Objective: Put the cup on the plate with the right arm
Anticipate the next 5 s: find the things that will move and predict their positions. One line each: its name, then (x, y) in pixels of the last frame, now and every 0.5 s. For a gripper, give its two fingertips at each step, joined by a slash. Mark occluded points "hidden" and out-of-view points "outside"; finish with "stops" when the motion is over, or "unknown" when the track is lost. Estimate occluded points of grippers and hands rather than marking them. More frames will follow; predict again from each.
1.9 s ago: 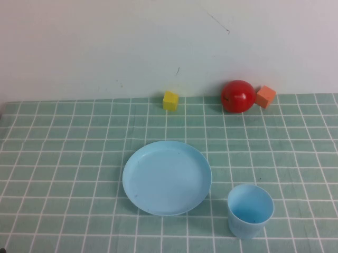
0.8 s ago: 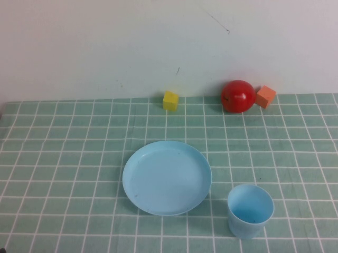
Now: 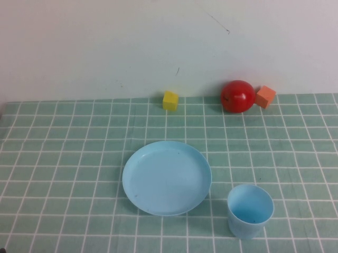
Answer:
light blue cup: (250, 211) (250, 211) (250, 211) (250, 211) (250, 211) (250, 211) (250, 211) (250, 211) (252, 198) (209, 176) (174, 158)
robot's right gripper: outside outside outside outside outside (334, 154)/(334, 154) (275, 182)/(282, 168) (258, 201)/(266, 188) (257, 190)/(257, 190) (183, 128)/(183, 127) (180, 153)/(180, 152)

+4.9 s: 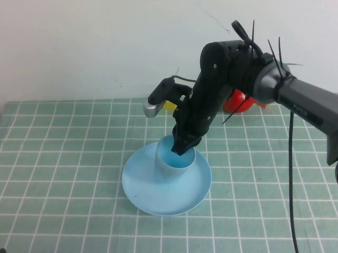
robot's right gripper: (178, 150)/(178, 149) (175, 157)/(185, 146) (194, 39)/(196, 37) (306, 52)/(306, 52) outside outside outside outside outside outside outside

